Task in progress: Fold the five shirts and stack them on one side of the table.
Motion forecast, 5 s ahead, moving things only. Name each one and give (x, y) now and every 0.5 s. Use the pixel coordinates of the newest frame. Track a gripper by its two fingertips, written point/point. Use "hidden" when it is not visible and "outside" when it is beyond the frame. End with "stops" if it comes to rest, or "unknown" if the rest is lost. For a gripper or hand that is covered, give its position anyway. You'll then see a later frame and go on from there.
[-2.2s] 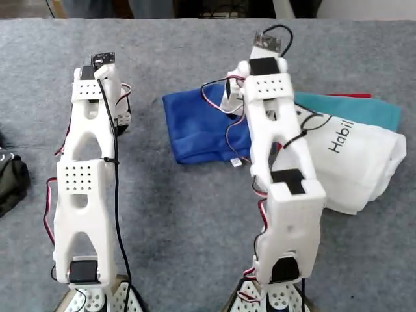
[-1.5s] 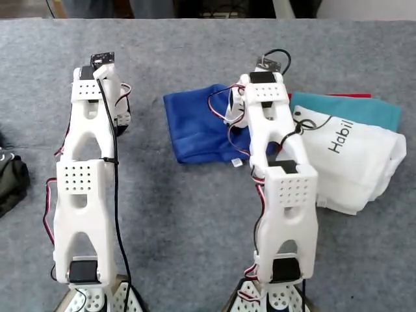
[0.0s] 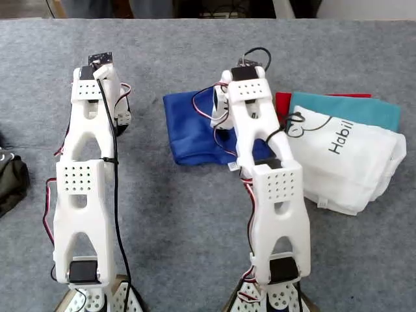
blue shirt: (220, 125) (220, 126) (220, 126) (220, 125) (220, 125) (220, 125) (220, 119) (224, 111) (263, 86) (317, 103) (338, 133)
left gripper: (118, 135)/(108, 133) (118, 135)/(108, 133) (118, 136)/(108, 134) (125, 128)/(111, 126) (146, 100)/(117, 102) (127, 123)/(96, 128) stops
right gripper: (224, 138)/(253, 133) (226, 141)/(254, 136) (235, 140)/(257, 136) (250, 138)/(261, 135) (253, 137)/(261, 135) (253, 133)/(261, 131) (252, 120)/(260, 118) (254, 104)/(261, 102) (281, 83)/(289, 82) (345, 96)/(352, 98) (385, 121)/(392, 125)

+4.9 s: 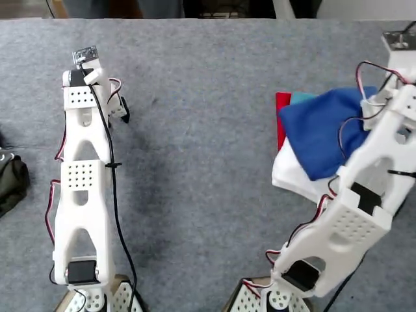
blue shirt: (337, 131) (345, 140) (349, 143) (351, 144) stops
dark olive printed shirt: (8, 179) (8, 179) (8, 179) (8, 179) (8, 179) (17, 178) (66, 175) (114, 172) (154, 177) (170, 188) (169, 188)
left gripper: (127, 123)/(98, 129) (127, 123)/(98, 129) (127, 123)/(98, 129) outside outside outside outside outside (163, 146)/(139, 137) (92, 165)/(55, 153) (20, 204)/(0, 198)
right gripper: (382, 118)/(389, 122) (394, 133)/(400, 137) (397, 134)/(409, 144) (373, 120)/(390, 129) (333, 96)/(352, 100) (300, 78)/(321, 77) (296, 79)/(318, 76) (292, 80)/(315, 75) (268, 93)/(290, 86) (198, 134)/(216, 124) (140, 164)/(156, 149)

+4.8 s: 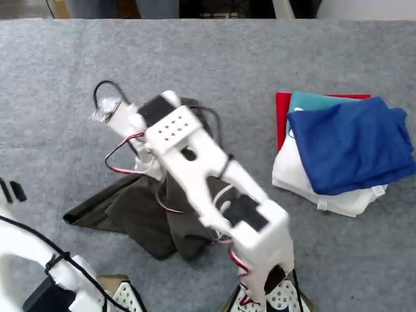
dark olive printed shirt: (169, 188) (169, 188) (169, 188) (169, 188) (169, 188) (169, 188) (169, 188) (169, 186) (168, 184) (135, 156) (49, 170)
left gripper: (23, 199)/(0, 192) (14, 211)/(0, 207) (7, 213)/(0, 210) (3, 214)/(0, 211) (3, 214)/(0, 212) (1, 217)/(0, 214) (1, 217)/(0, 214) (7, 221)/(0, 217) (9, 223)/(0, 218) (9, 223)/(0, 218) outside
right gripper: (140, 170)/(156, 156) (140, 154)/(156, 139) (139, 179)/(148, 160) (130, 185)/(135, 164) (118, 173)/(121, 152) (127, 193)/(130, 173) (119, 172)/(122, 153) (127, 184)/(129, 173) (127, 182)/(130, 175) (100, 146)/(103, 139) (34, 145)/(39, 136)

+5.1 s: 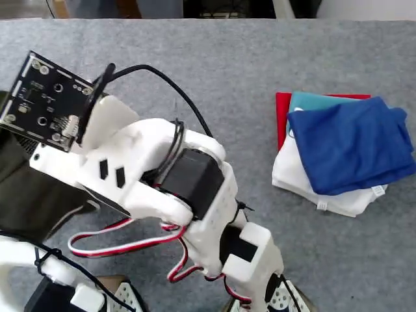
dark olive printed shirt: (29, 175) (62, 167) (94, 158) (127, 150) (126, 149) (123, 147) (111, 145) (90, 151) (68, 156) (59, 165) (68, 179)
left gripper: outside outside outside (92, 103)/(60, 101) (119, 111)/(98, 107) (103, 108)/(97, 106) (79, 104)/(73, 103) outside outside outside outside
right gripper: (20, 147)/(24, 138) (86, 129)/(93, 120) (153, 110)/(161, 103) (219, 92)/(229, 86) (217, 93)/(227, 86) (198, 99)/(210, 92) (162, 110)/(175, 102) (168, 112)/(179, 106) (174, 114)/(183, 110) (179, 127)/(186, 124) (180, 157)/(188, 153)

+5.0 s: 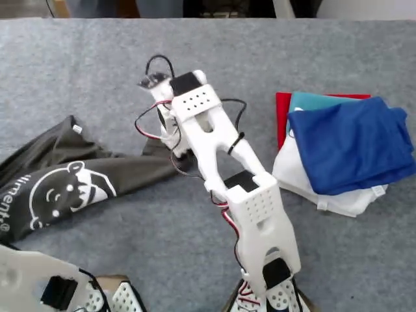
dark olive printed shirt: (68, 179) (75, 198) (75, 205) (76, 206) (78, 208) (78, 209) (78, 209) (78, 209) (78, 205) (73, 204) (68, 203)
left gripper: outside outside outside outside (15, 185)/(8, 193) (69, 134)/(40, 134) (69, 132)/(40, 129) (75, 137)/(44, 130) (69, 130)/(56, 128) (40, 136)/(33, 135) (30, 140)/(23, 138)
right gripper: (180, 157)/(188, 153) (202, 174)/(210, 170) (206, 171)/(214, 167) (204, 164)/(217, 159) (207, 182)/(222, 176) (210, 183)/(225, 176) (209, 178)/(223, 173) (212, 174)/(222, 170) (213, 174)/(222, 170) (225, 151)/(237, 147) (188, 161)/(202, 155)

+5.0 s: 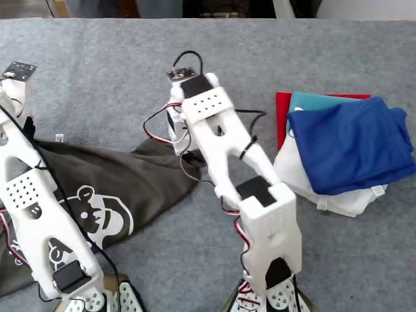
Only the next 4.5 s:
dark olive printed shirt: (68, 203) (62, 203) (63, 202) (64, 200) (65, 199) (66, 199) (66, 199) (66, 199) (66, 199) (68, 130)
left gripper: (30, 140)/(23, 138) (16, 145)/(9, 144) (21, 145)/(14, 143) (25, 144)/(18, 143) (26, 144)/(19, 143) (26, 144)/(19, 143) (26, 144)/(19, 143) (26, 144)/(19, 143) (27, 144)/(20, 142) outside
right gripper: (188, 161)/(202, 155) (173, 142)/(185, 138) (171, 135)/(182, 131) (169, 128)/(178, 124) (184, 116)/(193, 113) (184, 121)/(196, 118) (179, 129)/(195, 126) (183, 131)/(196, 128) (184, 130)/(192, 127) (197, 44)/(205, 42)

